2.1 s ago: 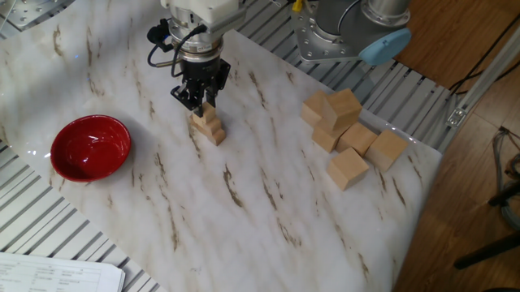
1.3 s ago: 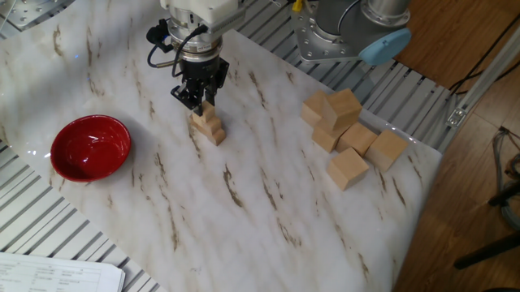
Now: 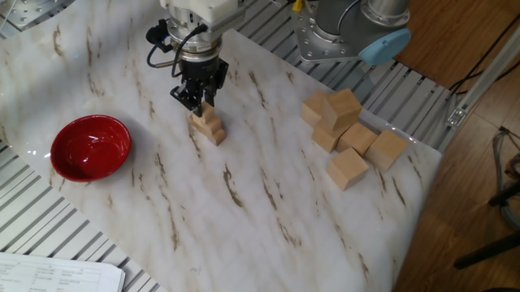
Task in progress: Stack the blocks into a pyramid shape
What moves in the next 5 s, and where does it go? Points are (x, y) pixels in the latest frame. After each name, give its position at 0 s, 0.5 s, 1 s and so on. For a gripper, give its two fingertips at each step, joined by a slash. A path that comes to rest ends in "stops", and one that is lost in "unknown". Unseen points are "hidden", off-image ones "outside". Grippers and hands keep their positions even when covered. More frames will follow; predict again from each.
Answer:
gripper: (205, 110)/(204, 110) (204, 111)/(204, 112) (206, 111)/(206, 111) (207, 110)/(206, 111) (208, 109)/(206, 110) (210, 107)/(205, 111) (212, 107)/(204, 113) (212, 106)/(202, 114) (211, 104)/(200, 113) stops

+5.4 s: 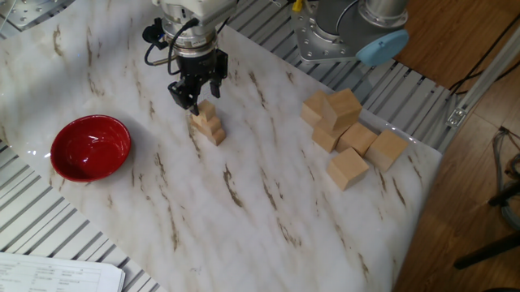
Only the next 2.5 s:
gripper: (217, 97)/(197, 112) (222, 96)/(202, 112) (227, 103)/(207, 117) (231, 124)/(219, 131) (217, 129)/(217, 130) (210, 128)/(209, 128)

